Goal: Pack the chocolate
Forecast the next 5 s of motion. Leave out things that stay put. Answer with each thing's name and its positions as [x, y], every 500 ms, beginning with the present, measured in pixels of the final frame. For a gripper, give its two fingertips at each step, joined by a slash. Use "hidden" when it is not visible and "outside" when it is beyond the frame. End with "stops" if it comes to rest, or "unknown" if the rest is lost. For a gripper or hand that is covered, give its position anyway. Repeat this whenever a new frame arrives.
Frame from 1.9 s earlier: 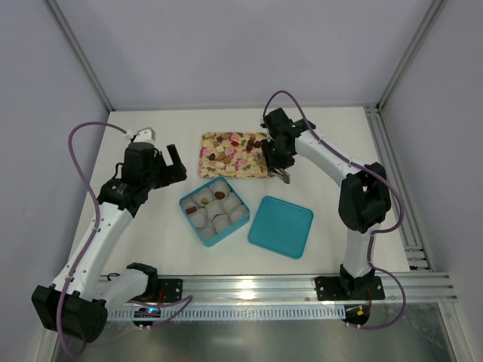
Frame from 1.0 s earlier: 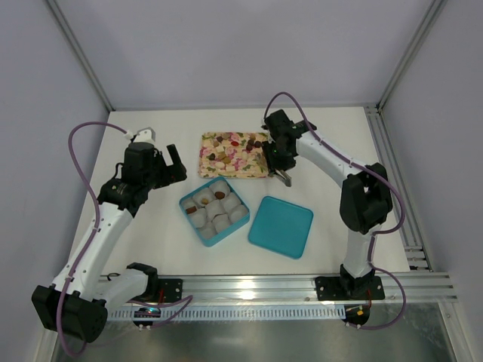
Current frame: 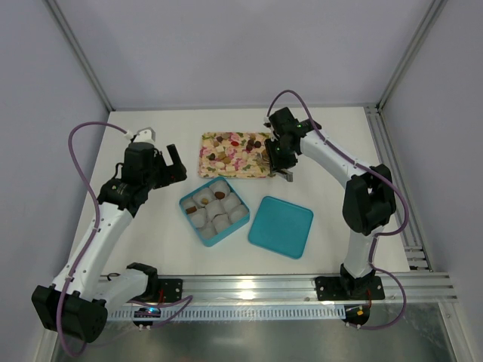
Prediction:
metal tongs: [275, 168] [275, 166] [275, 165] [266, 173] [254, 189] [255, 202] [253, 204] [253, 204] [255, 194] [266, 165] [276, 154]
pale yellow chocolate: [261, 160] [261, 159] [259, 158] [246, 166] [231, 180] [232, 196] [230, 200] [231, 202] stops
robot's right gripper: [272, 172]/[280, 171] [273, 170]/[280, 169] [273, 169]/[280, 167] [264, 171]/[271, 169] [250, 194]/[256, 191] [251, 208]/[257, 204] [249, 210]/[256, 206] [249, 210]/[257, 205] [249, 209]/[257, 204] [265, 163]/[274, 160] [275, 157]/[283, 155]

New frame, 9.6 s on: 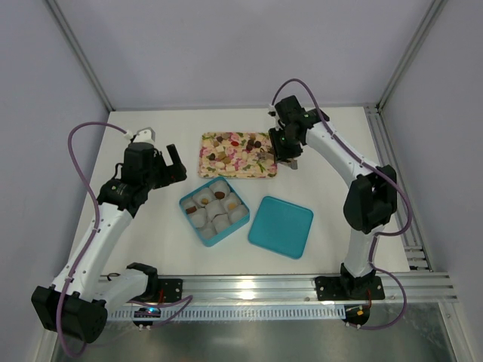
metal tongs: [278, 159] [278, 159] [278, 161] [276, 161] [256, 173] [240, 193] [234, 205] [230, 209] [228, 204] [255, 158] [260, 150]
round caramel chocolate: [262, 155] [262, 154] [262, 155] [259, 156] [238, 166] [220, 186] [214, 200] [212, 208] [213, 212] stops
robot's left gripper: [158, 176]/[184, 169] [158, 176]/[184, 169] [158, 176]/[184, 169] [165, 178]/[191, 172] [171, 180]/[197, 174] stops
robot's right gripper: [276, 162]/[284, 161] [275, 162]/[283, 160] [275, 163]/[283, 162] [274, 163]/[281, 162] [250, 178]/[257, 176] [235, 197]/[242, 194] [232, 210]/[240, 206] [229, 215]/[238, 210] [228, 209]/[237, 204] [250, 160]/[261, 158] [255, 147]/[266, 146]

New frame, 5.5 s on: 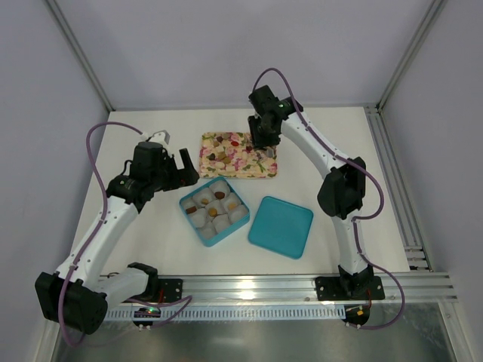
metal tongs: [261, 146] [259, 149] [257, 152] [258, 152] [257, 153] [241, 188] [229, 209] [224, 216] [224, 212] [225, 208] [251, 165]
square brown chocolate: [249, 148] [249, 148] [249, 148] [249, 146] [243, 145] [221, 180] [204, 203] [201, 214] [200, 218] [199, 222] [198, 222]
robot's right gripper: [255, 150]/[264, 149] [254, 154]/[263, 153] [254, 158]/[261, 157] [255, 157]/[261, 156] [256, 150]/[262, 149] [238, 191]/[243, 188] [227, 214]/[232, 211] [223, 222]/[228, 218] [221, 225]/[228, 220] [222, 217]/[230, 212] [247, 168]/[256, 165]

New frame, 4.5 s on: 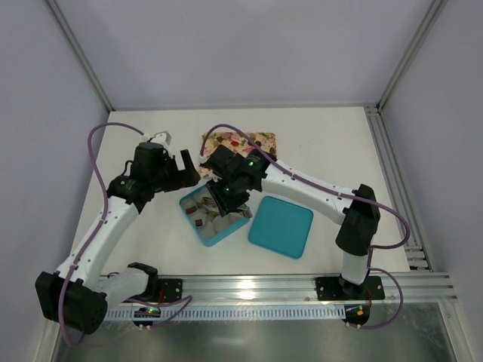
metal tongs: [225, 207] [252, 163] [264, 150] [262, 153] [258, 155] [254, 156] [251, 158] stops
robot's right gripper: [223, 214]/[231, 208] [252, 161]/[261, 159] [262, 154]/[270, 152] [258, 159]/[267, 157] [254, 160]/[262, 158] [249, 162]/[258, 160] [248, 162]/[257, 160] [243, 165]/[252, 162] [244, 167]/[253, 165] stops

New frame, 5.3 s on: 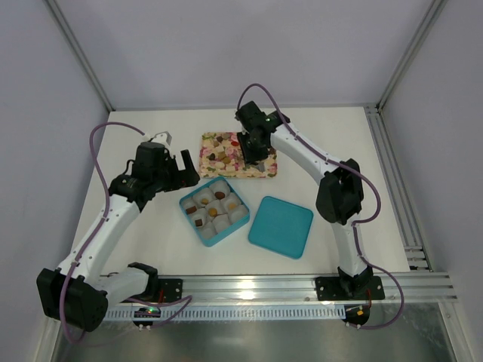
metal tongs: [251, 158] [251, 157] [250, 160] [248, 178] [257, 206] [257, 212] [259, 213] [262, 194] [265, 176] [267, 158] [268, 153]
cream white chocolate: [239, 150] [239, 149] [233, 152] [225, 170] [233, 201] [236, 209] [238, 211] [238, 213] [238, 215] stops
robot's right gripper: [247, 165]/[254, 163] [249, 163]/[255, 161] [249, 160]/[256, 158] [245, 183]/[252, 180] [255, 213]/[261, 209] [256, 217]/[263, 214] [256, 218]/[264, 214] [256, 218]/[264, 214] [249, 189]/[258, 185] [265, 162]/[273, 160] [266, 158]/[274, 156]

